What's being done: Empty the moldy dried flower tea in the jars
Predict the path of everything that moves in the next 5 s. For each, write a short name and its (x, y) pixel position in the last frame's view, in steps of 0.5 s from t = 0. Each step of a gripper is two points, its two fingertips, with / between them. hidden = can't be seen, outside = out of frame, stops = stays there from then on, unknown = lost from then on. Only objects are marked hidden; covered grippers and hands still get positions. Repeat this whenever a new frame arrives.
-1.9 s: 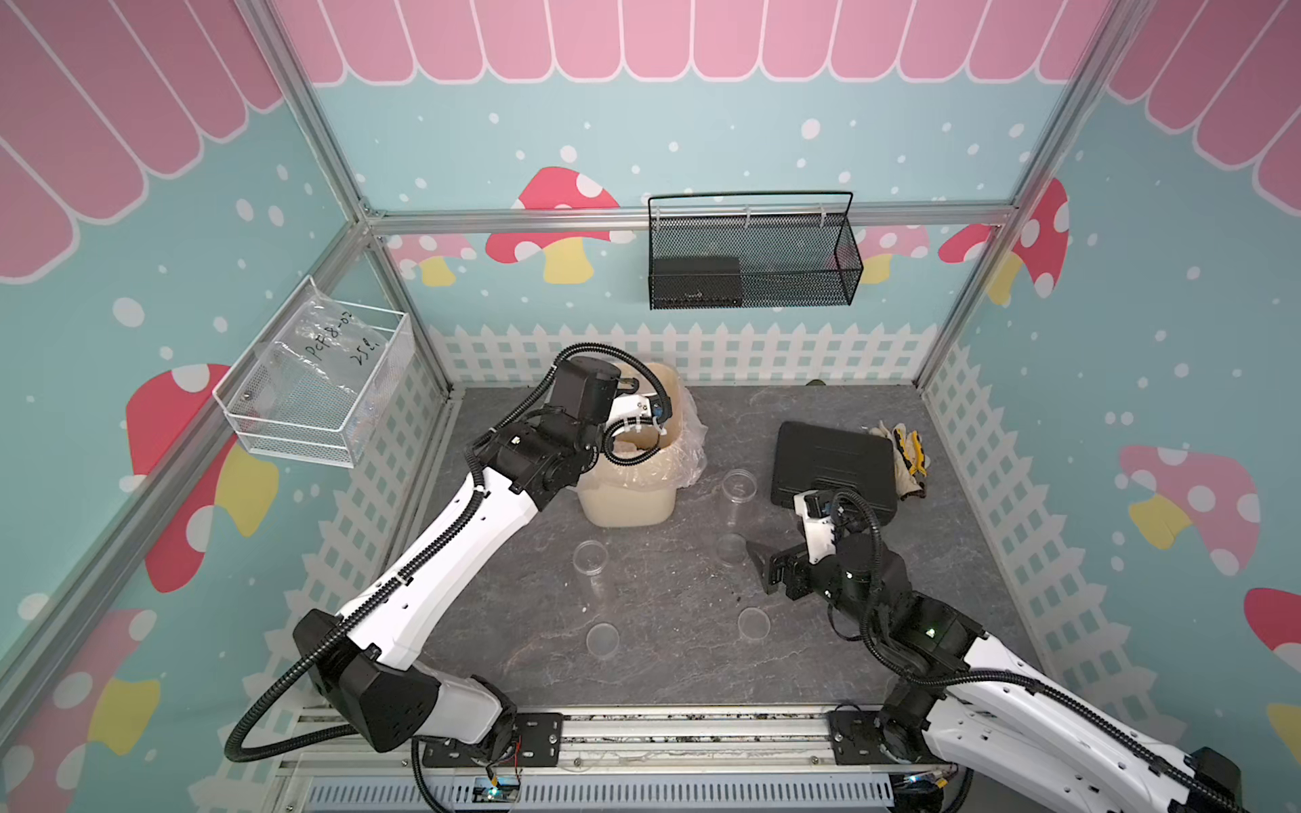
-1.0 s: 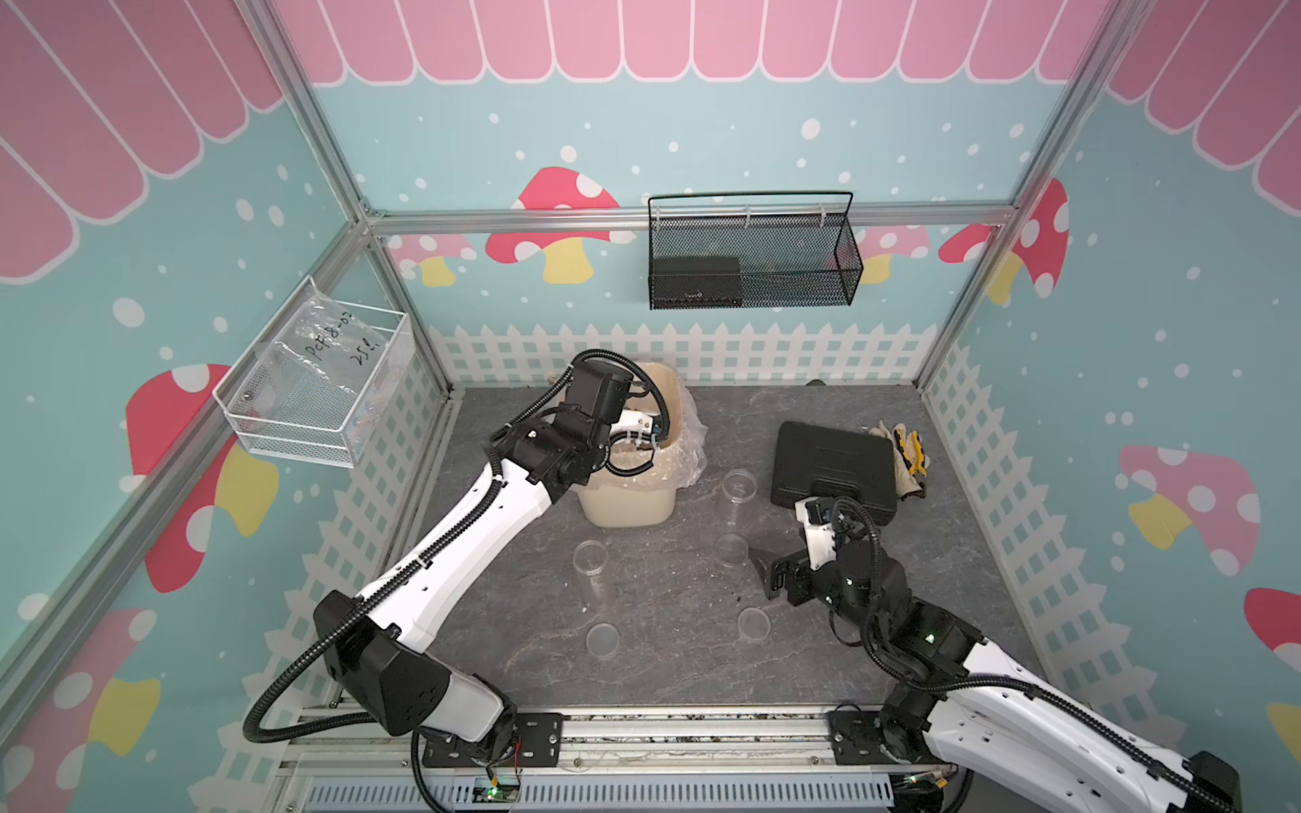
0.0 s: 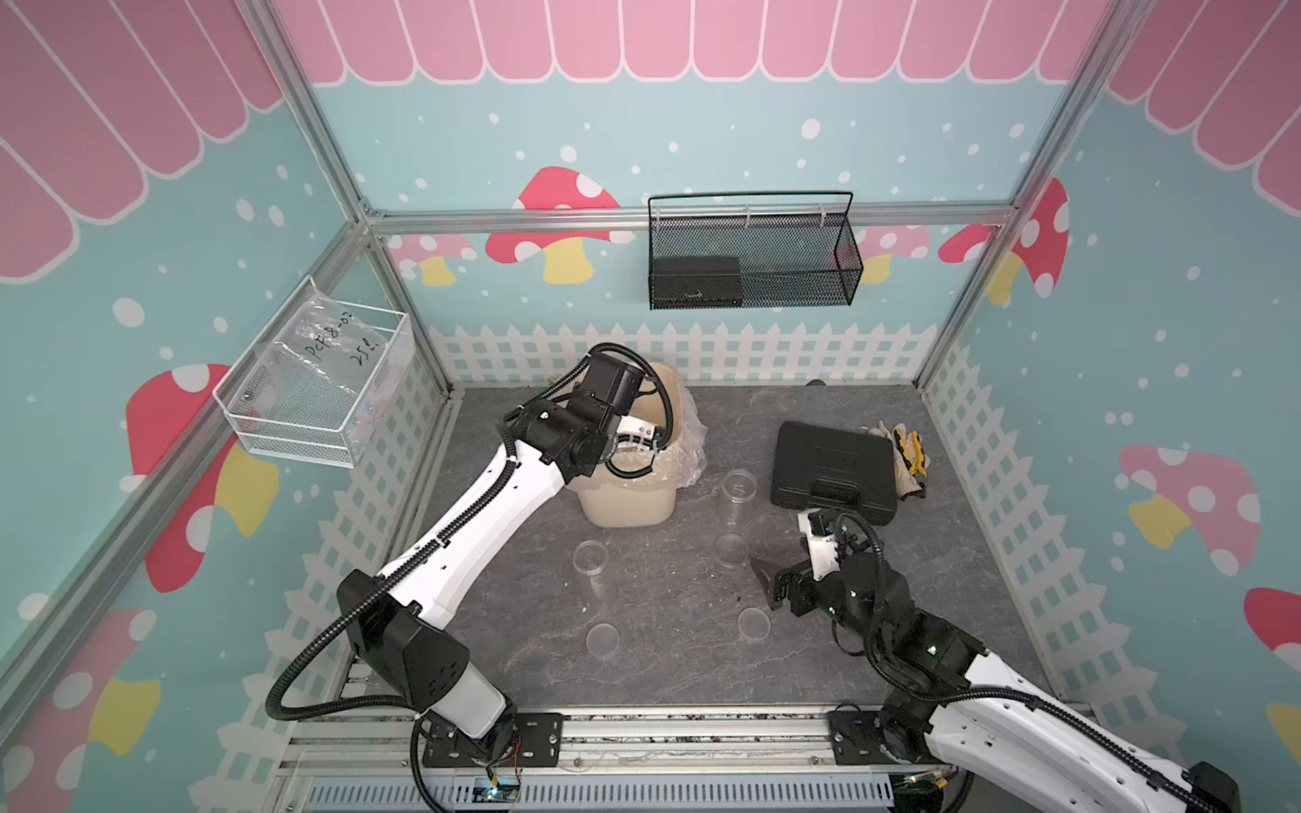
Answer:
clear plastic jar: (626, 437) (626, 437) (620, 428) (605, 403) (567, 373) (546, 364) (575, 390) (589, 412) (594, 421) (596, 423) (585, 409)
robot's left gripper: (591, 395)/(583, 427) (592, 397)/(584, 429) (586, 393)/(582, 426) (570, 385)/(585, 416) (547, 359)/(582, 377) (537, 358)/(570, 372) (559, 384)/(588, 411) (570, 403)/(592, 433) (574, 408)/(595, 439) (576, 410)/(595, 441) (554, 387)/(591, 425)
robot's right gripper: (752, 561)/(799, 542) (751, 564)/(797, 545) (747, 566)/(790, 547) (728, 554)/(768, 533) (713, 552)/(752, 532) (711, 553)/(749, 533) (675, 477)/(706, 456) (615, 390)/(636, 377) (595, 407)/(607, 400) (598, 418)/(600, 417) (589, 409)/(591, 408)

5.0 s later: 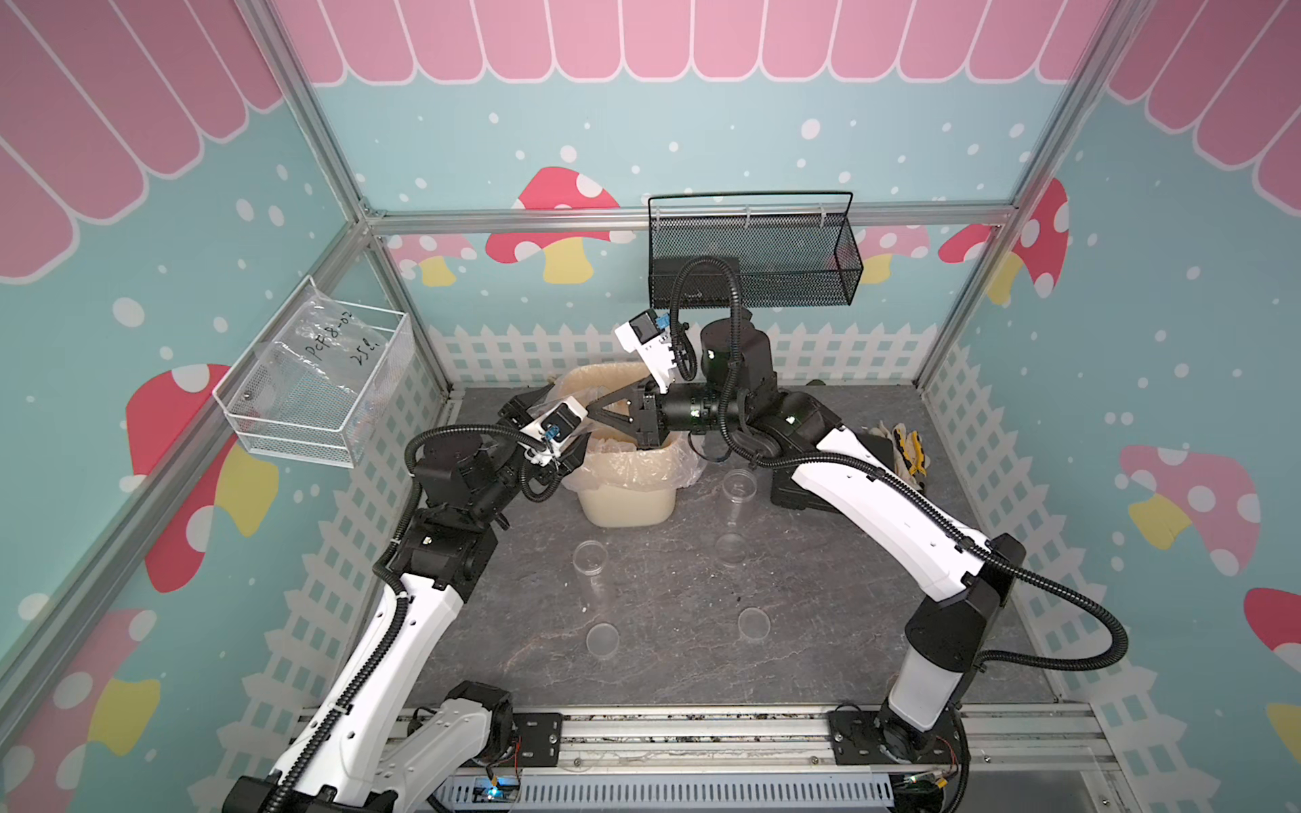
robot's left gripper: (554, 387)/(591, 425) (544, 380)/(594, 426) (510, 388)/(574, 418) (500, 407)/(511, 374) (554, 411)/(540, 366) (573, 393)/(560, 357) (573, 385)/(563, 360) (569, 376)/(568, 350) (565, 371)/(583, 352) (576, 373)/(607, 370) (575, 370)/(607, 366)
robot's right gripper: (589, 409)/(591, 408) (591, 403)/(593, 401) (601, 388)/(602, 387) (603, 394)/(605, 393) (610, 390)/(612, 388) (607, 394)/(609, 393) (608, 396)/(610, 394) (641, 415)/(665, 391) (687, 457)/(715, 431) (703, 471)/(734, 446) (703, 476)/(734, 451)

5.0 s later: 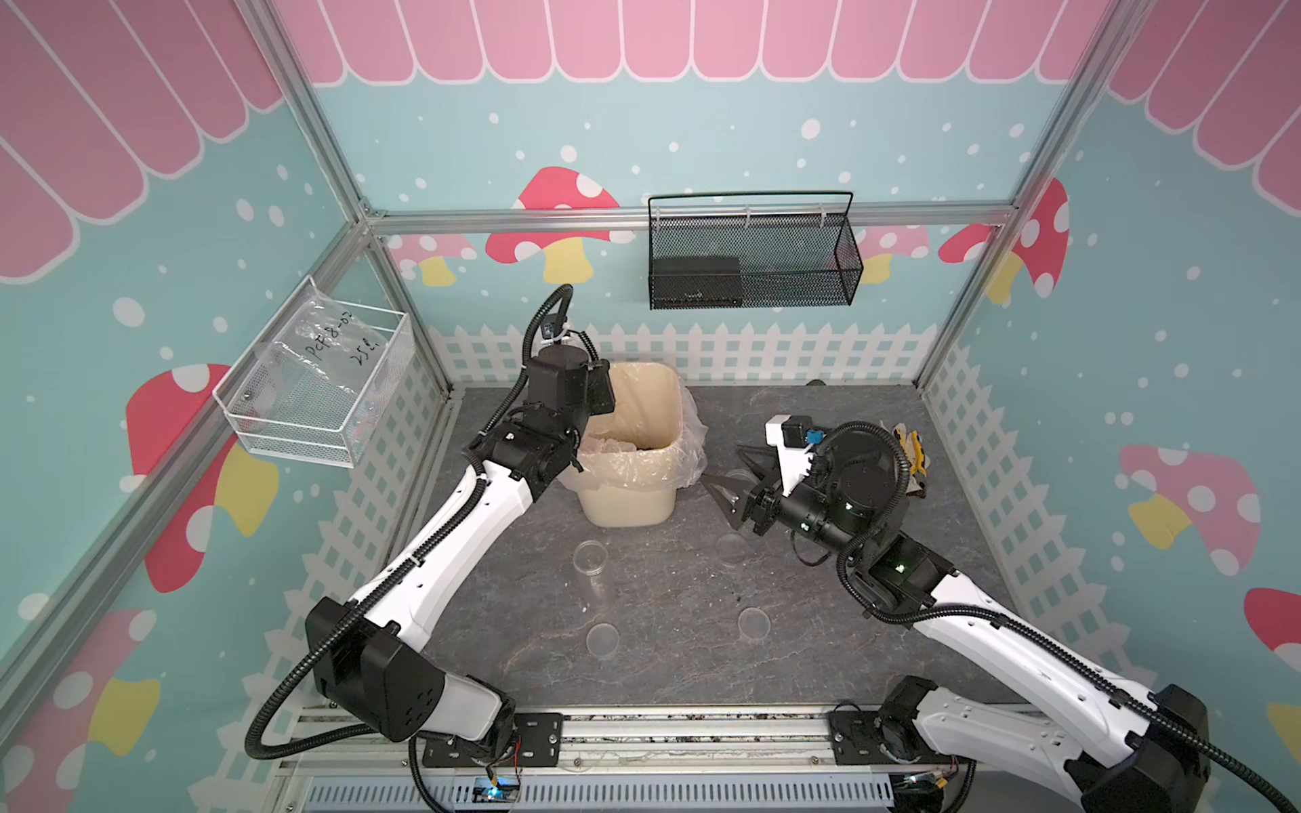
clear plastic jar: hidden hidden hidden hidden (596, 406) (610, 421) (610, 421) (610, 421) (610, 421) (611, 422) (639, 435)
robot's left gripper: (574, 370)/(606, 365) (578, 370)/(610, 365) (573, 373)/(605, 366) (551, 371)/(577, 355) (581, 391)/(588, 367) (591, 399)/(593, 374) (592, 401)/(594, 377) (592, 401)/(594, 377) (591, 401)/(593, 376) (587, 410)/(595, 368) (544, 408)/(584, 382)
robot's right gripper: (703, 476)/(734, 450) (703, 479)/(735, 454) (703, 481)/(734, 455) (698, 482)/(726, 459) (677, 455)/(696, 439) (656, 422)/(670, 418) (634, 414)/(644, 413) (607, 410)/(613, 409) (604, 411)/(609, 412) (605, 414)/(611, 412) (631, 418)/(641, 411)

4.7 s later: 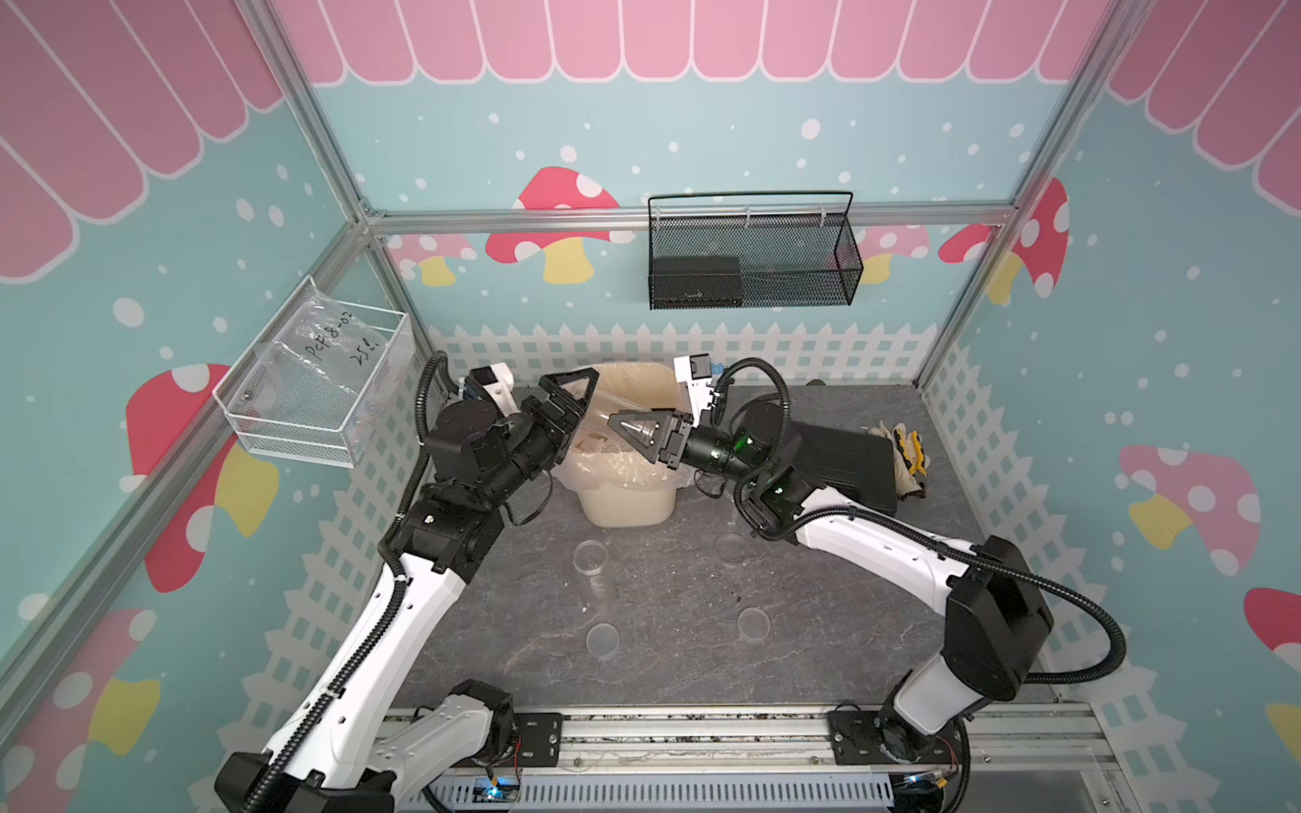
clear plastic jar: (612, 423) (663, 445) (713, 480) (742, 537) (756, 570) stops
robot's left gripper: (577, 412)/(594, 373) (545, 433)/(599, 426) (567, 485)/(622, 507) (572, 494)/(623, 523) (577, 498)/(627, 527) (579, 502)/(629, 530) (580, 502)/(629, 529) (582, 503)/(631, 529) (579, 503)/(629, 529) (566, 503)/(619, 525) (491, 493)/(557, 493)
robot's right gripper: (611, 418)/(618, 415) (657, 426)/(673, 414) (712, 494)/(735, 479) (736, 552)/(762, 537) (746, 585)/(771, 570) (743, 588)/(767, 572) (741, 584)/(764, 567) (744, 581)/(767, 565) (740, 585)/(769, 565) (733, 569)/(774, 543) (762, 486)/(819, 462)

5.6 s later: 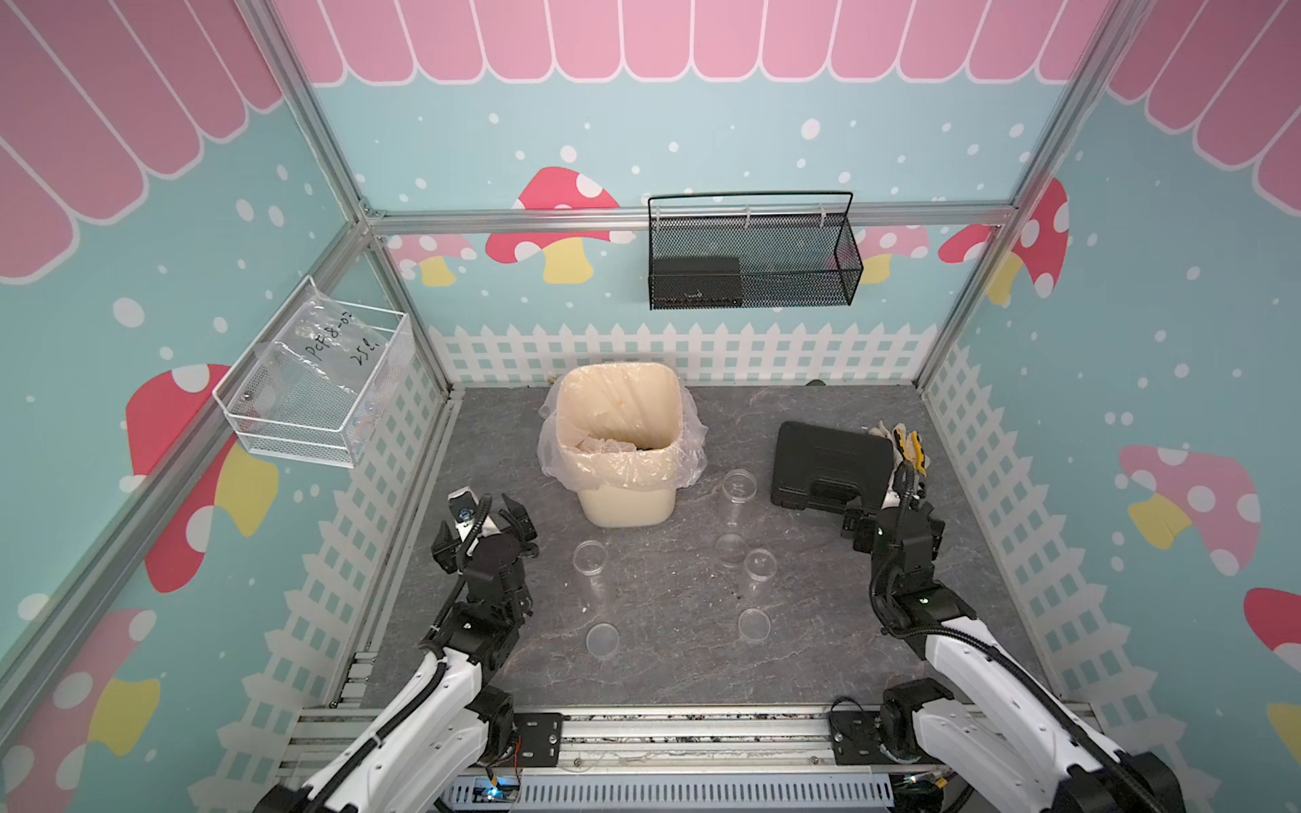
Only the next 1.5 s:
robot's left gripper: (447, 522)/(503, 496) (468, 517)/(521, 496) (479, 492)/(532, 477) (488, 489)/(540, 477)
robot's right gripper: (857, 499)/(917, 511) (848, 502)/(904, 506) (843, 493)/(898, 493) (842, 491)/(897, 491)

